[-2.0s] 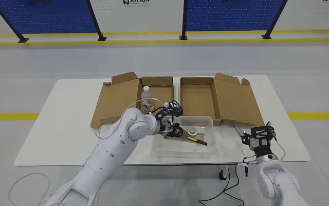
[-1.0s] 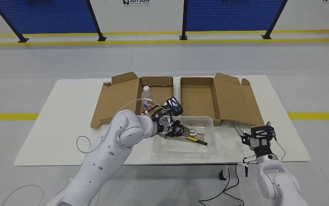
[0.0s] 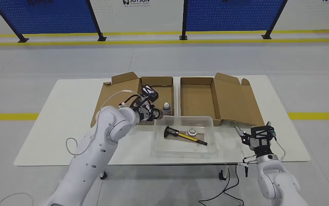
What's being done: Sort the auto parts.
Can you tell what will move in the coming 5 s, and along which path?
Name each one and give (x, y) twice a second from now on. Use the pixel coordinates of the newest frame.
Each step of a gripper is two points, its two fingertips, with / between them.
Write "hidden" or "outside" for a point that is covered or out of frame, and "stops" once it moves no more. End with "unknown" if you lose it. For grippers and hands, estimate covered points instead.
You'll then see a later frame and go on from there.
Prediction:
black cylindrical cup: (157, 114) (149, 109) (145, 110) (145, 111) (144, 113) (144, 113) (144, 113) hidden (144, 113) stops
robot's left gripper: (153, 109)/(154, 111) (146, 105)/(148, 106) (142, 105)/(143, 106) (142, 108)/(144, 109) (141, 109)/(143, 110) (140, 109)/(144, 112) (137, 99)/(152, 111) (133, 95)/(159, 112) (113, 109)/(144, 122) (109, 114)/(140, 126) (109, 114)/(140, 126)
robot's right gripper: (235, 126)/(269, 122) (235, 126)/(269, 122) (235, 126)/(269, 122) (235, 126)/(269, 122) (235, 126)/(269, 122) (235, 126)/(269, 122) (235, 126)/(269, 122) (235, 126)/(269, 122) (235, 126)/(269, 122) (234, 126)/(268, 121) (202, 123)/(231, 107)

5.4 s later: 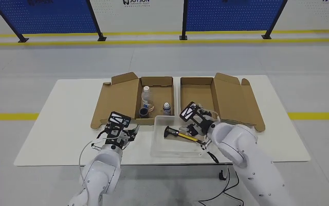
robot's right gripper: (180, 129)/(202, 106) (181, 138)/(197, 114) (181, 139)/(197, 114) (177, 141)/(191, 117) (174, 140)/(183, 123) (172, 138)/(179, 125) (171, 139)/(176, 128) (170, 144)/(175, 133) (171, 143)/(175, 132) (171, 142)/(173, 136) (169, 139)/(171, 134)

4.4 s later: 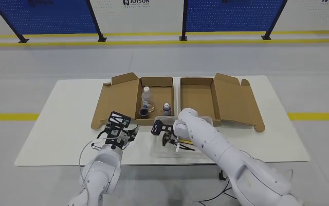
black and yellow caliper: (182, 141) (181, 140) (181, 139) (184, 132) (186, 128) (188, 116) (204, 98) (213, 92) (215, 91) (212, 95) (206, 101)
robot's right gripper: (171, 142)/(174, 136) (169, 139)/(172, 134) (169, 137)/(172, 132) (173, 126)/(177, 121) (177, 119)/(182, 115) (180, 107)/(186, 103) (197, 87)/(203, 85) (211, 78)/(217, 78) (214, 79)/(220, 80) (211, 86)/(217, 87) (201, 87)/(222, 89)

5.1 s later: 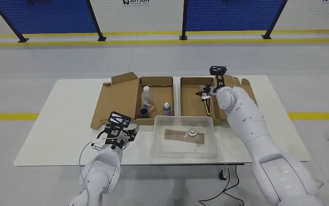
white tape roll: (192, 132) (192, 132) (192, 132) hidden hidden hidden hidden hidden (184, 138) stops
robot's right gripper: (200, 86)/(222, 88) (187, 86)/(211, 79) (184, 107)/(208, 95) (178, 133)/(196, 119) (179, 138)/(194, 126) (175, 140)/(189, 128) (171, 143)/(183, 133) (172, 139)/(182, 130) (185, 130)/(191, 124) (183, 133)/(190, 127) (183, 136)/(190, 129)

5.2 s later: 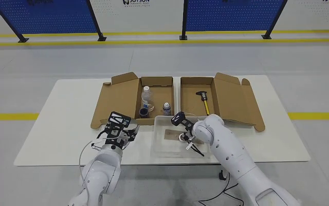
white tape roll: (183, 138) (183, 138) (183, 138) (183, 137) (176, 133) (175, 131) (175, 128) (186, 108) (201, 96) (202, 104) (198, 109)
robot's right gripper: (183, 137)/(190, 131) (183, 138)/(190, 131) (184, 139)/(190, 132) (186, 135)/(186, 135) (177, 132)/(177, 132) (175, 130)/(176, 129) (176, 127)/(176, 127) (184, 108)/(185, 107) (206, 91)/(207, 91) (206, 104)/(206, 103) (201, 109)/(201, 109)

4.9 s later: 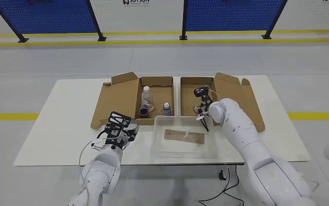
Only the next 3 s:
robot's right gripper: (201, 108)/(201, 108) (198, 109)/(204, 108) (194, 91)/(212, 89) (209, 92)/(234, 88) (226, 114)/(250, 113) (229, 116)/(253, 114) (229, 116)/(253, 114)

